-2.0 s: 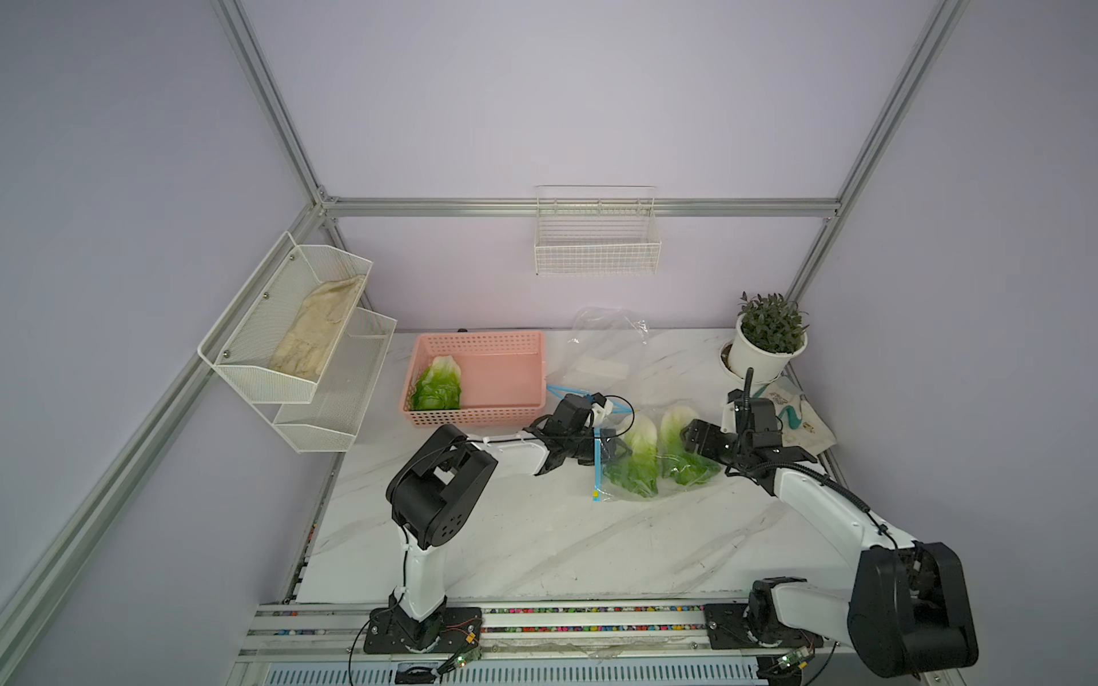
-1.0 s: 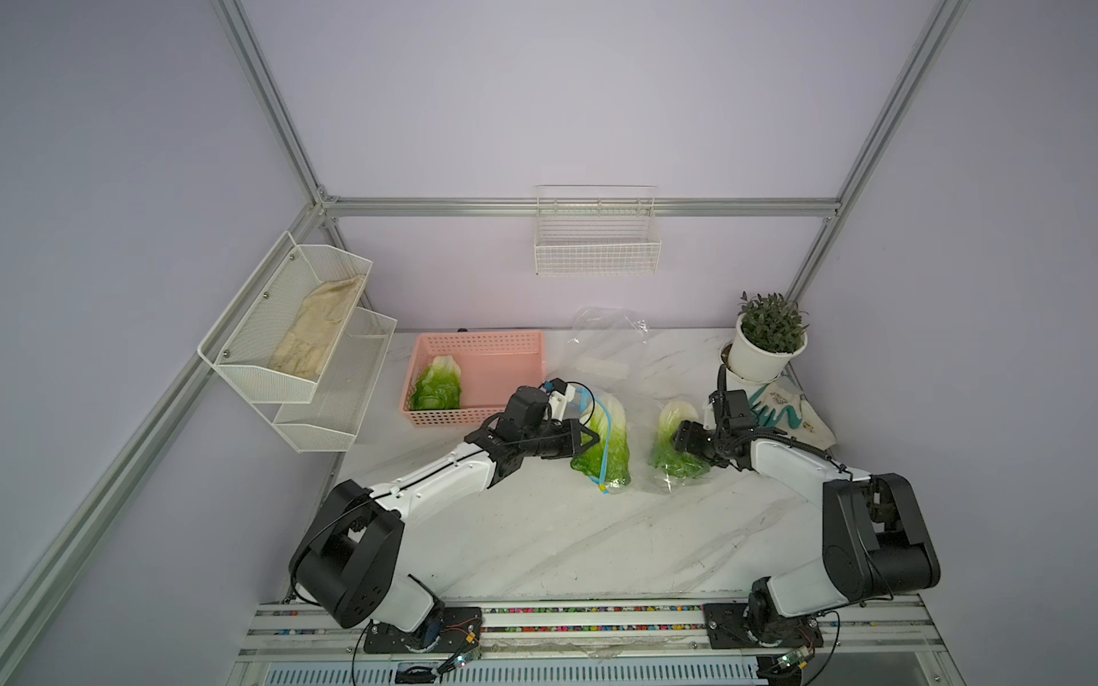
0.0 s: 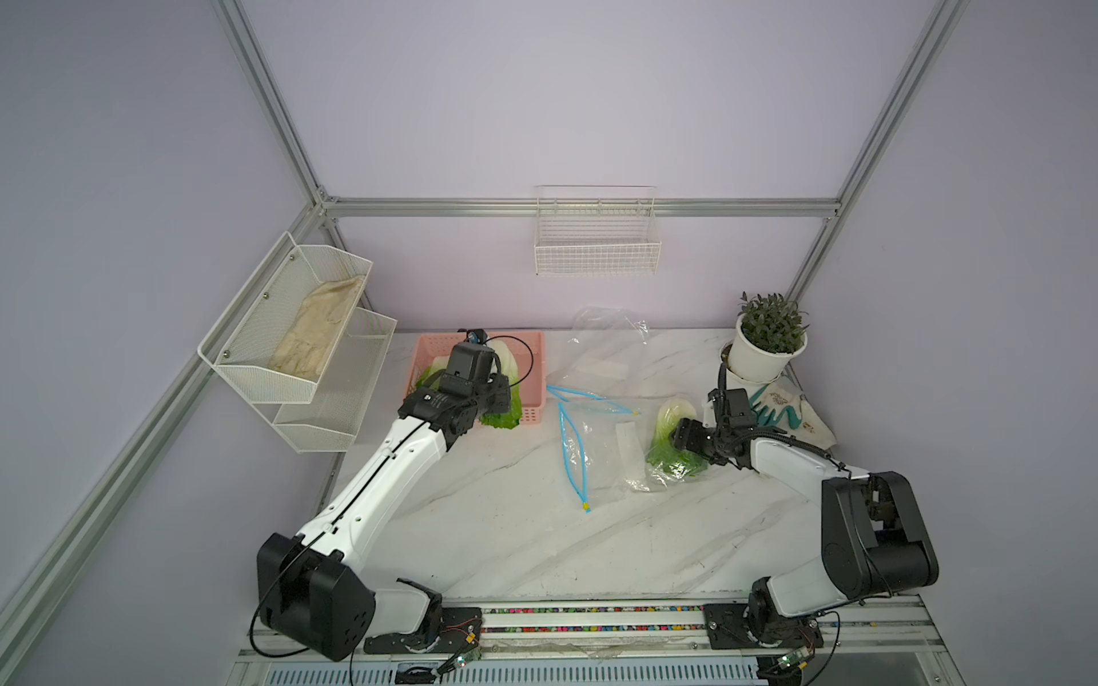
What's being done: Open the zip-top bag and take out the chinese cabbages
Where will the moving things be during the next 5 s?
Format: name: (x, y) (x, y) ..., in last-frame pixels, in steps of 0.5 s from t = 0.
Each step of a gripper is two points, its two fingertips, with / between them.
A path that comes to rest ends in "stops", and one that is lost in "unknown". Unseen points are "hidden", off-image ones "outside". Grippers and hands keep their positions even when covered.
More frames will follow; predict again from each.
chinese cabbage: (499, 386) (483, 367) (481, 379) (483, 385) stops
chinese cabbage: (676, 441) (678, 441) (678, 441) (678, 441) (679, 441) (681, 442) (681, 442) (670, 442) (645, 445) stops
robot's left gripper: (491, 388)/(499, 388) (478, 352)/(485, 353) (463, 374)/(480, 376) (448, 373)/(488, 374) (458, 373)/(502, 369) (505, 438)/(528, 435) (552, 455)/(564, 452) (576, 452)/(579, 451) (587, 449)/(588, 449) (589, 452)/(595, 451) (592, 453)/(597, 452)
robot's right gripper: (672, 436)/(699, 447) (673, 436)/(701, 447) (673, 437)/(702, 448) (673, 436)/(702, 447) (672, 436)/(701, 447) (674, 438)/(703, 449) (673, 438)/(702, 450) (667, 438)/(691, 450) (641, 443)/(662, 453) (645, 434)/(669, 447) (673, 436)/(684, 444)

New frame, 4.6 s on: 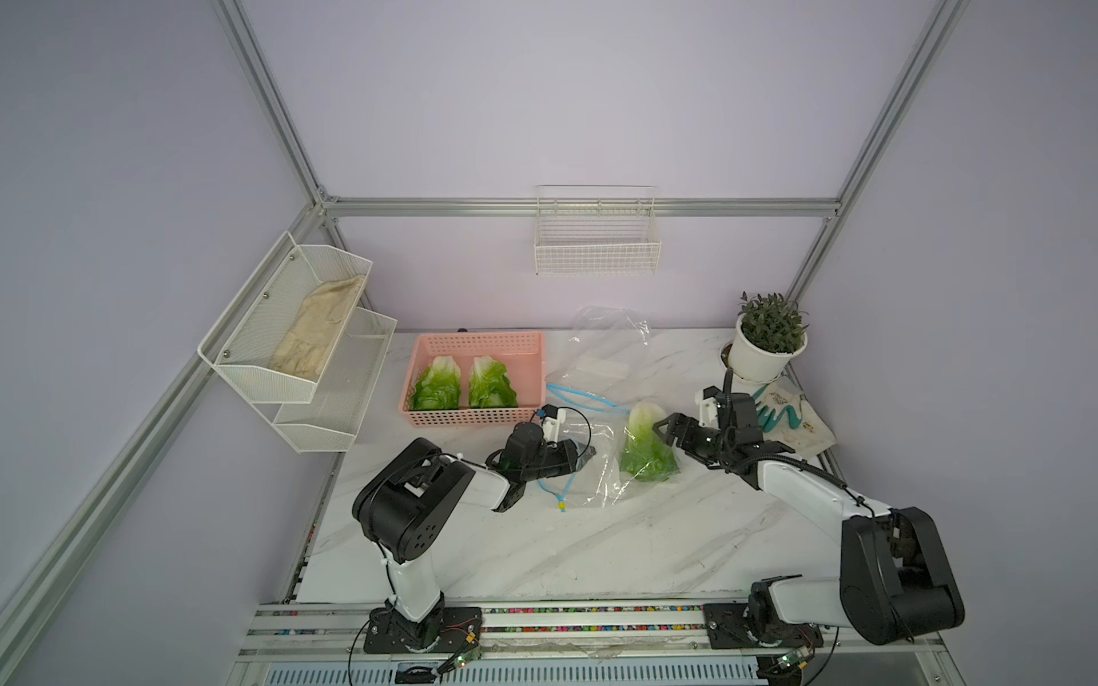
chinese cabbage: (647, 444) (647, 444) (631, 441) (624, 441) (627, 439) (628, 439) (626, 440) (623, 441) (622, 441) (617, 445) (602, 456)
robot's left gripper: (589, 453)/(595, 452) (593, 453)/(599, 451) (597, 452)/(603, 451) (596, 450)/(609, 446) (606, 448)/(621, 445) (613, 451)/(618, 451) (611, 452)/(612, 452) (605, 454)/(606, 454) (605, 454)/(606, 454) (597, 454)/(598, 454) (585, 456)/(585, 456)
robot's right gripper: (654, 427)/(678, 441) (668, 442)/(677, 449) (642, 448)/(647, 451) (632, 452)/(637, 455) (627, 457)/(631, 459) (629, 454)/(634, 456) (651, 447)/(652, 448) (655, 450)/(671, 467) (646, 469)/(646, 470) (668, 461)/(669, 462) (690, 448)/(690, 448)

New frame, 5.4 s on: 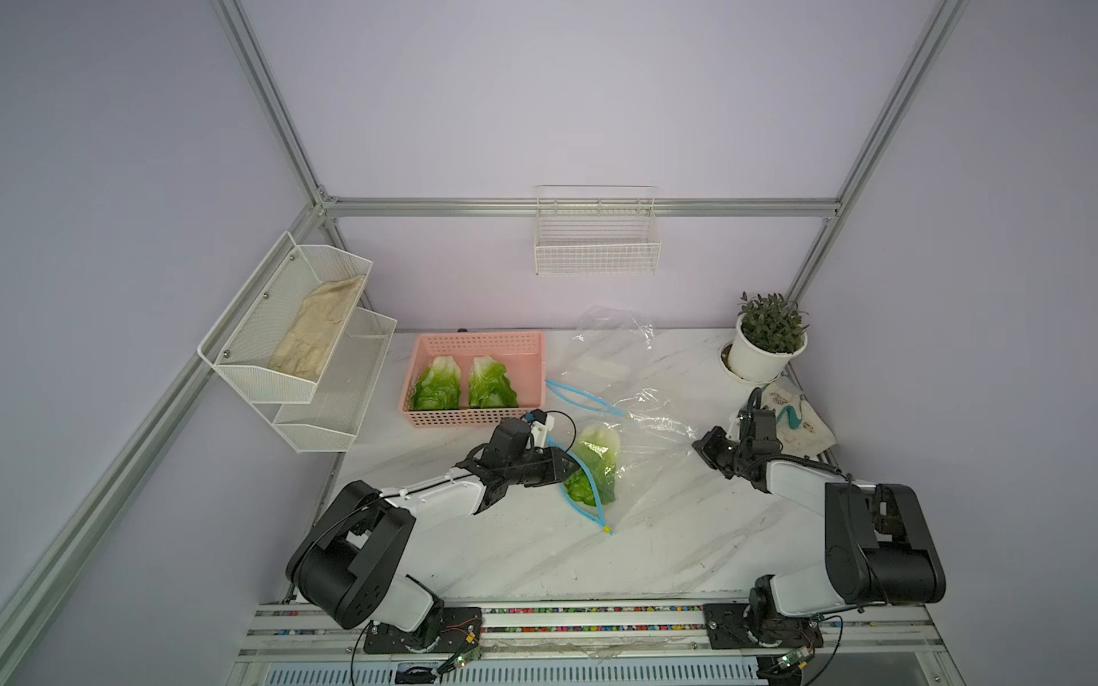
chinese cabbage: (594, 465) (601, 467) (603, 467) (596, 465) (564, 458) (520, 437) (509, 366) (518, 366) (521, 373) (520, 379) (519, 382)
clear zip-top bag with blue zipper: (624, 458) (621, 457) (622, 455) (627, 452) (631, 436) (628, 430) stops
robot's left gripper: (571, 467)/(579, 465) (574, 470)/(602, 466) (595, 470)/(604, 469) (589, 467)/(593, 466) (552, 459)/(555, 459) (513, 446)/(516, 446) (501, 370)/(505, 369) (520, 363)/(522, 362) (505, 377)/(508, 376) (496, 380)/(526, 374) (488, 347)/(518, 342)

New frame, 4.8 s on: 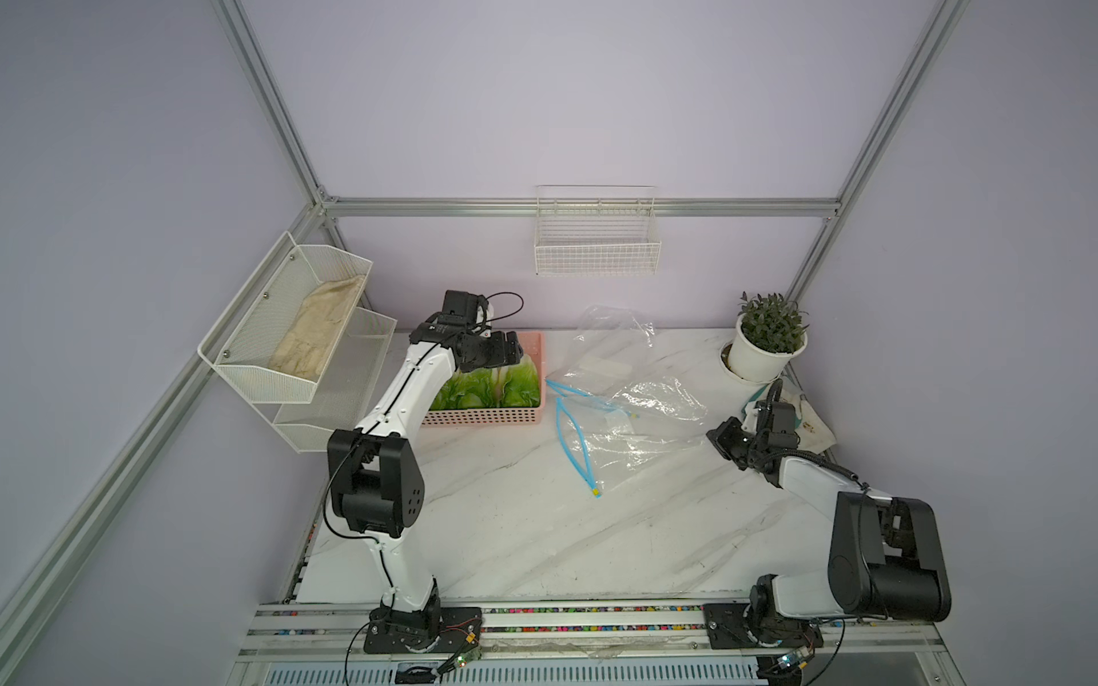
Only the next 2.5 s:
clear zip-top bag with blue zipper: (628, 429) (621, 420) (616, 412) stops
robot's left gripper: (488, 359)/(523, 353) (483, 369)/(520, 365) (447, 404)/(492, 399) (429, 424)/(476, 421) (420, 424)/(464, 422) (417, 427)/(460, 424)
robot's right gripper: (709, 434)/(709, 434) (700, 402)/(700, 402) (678, 363)/(699, 377) (720, 380)/(759, 394) (709, 408)/(747, 417) (701, 403)/(739, 409)

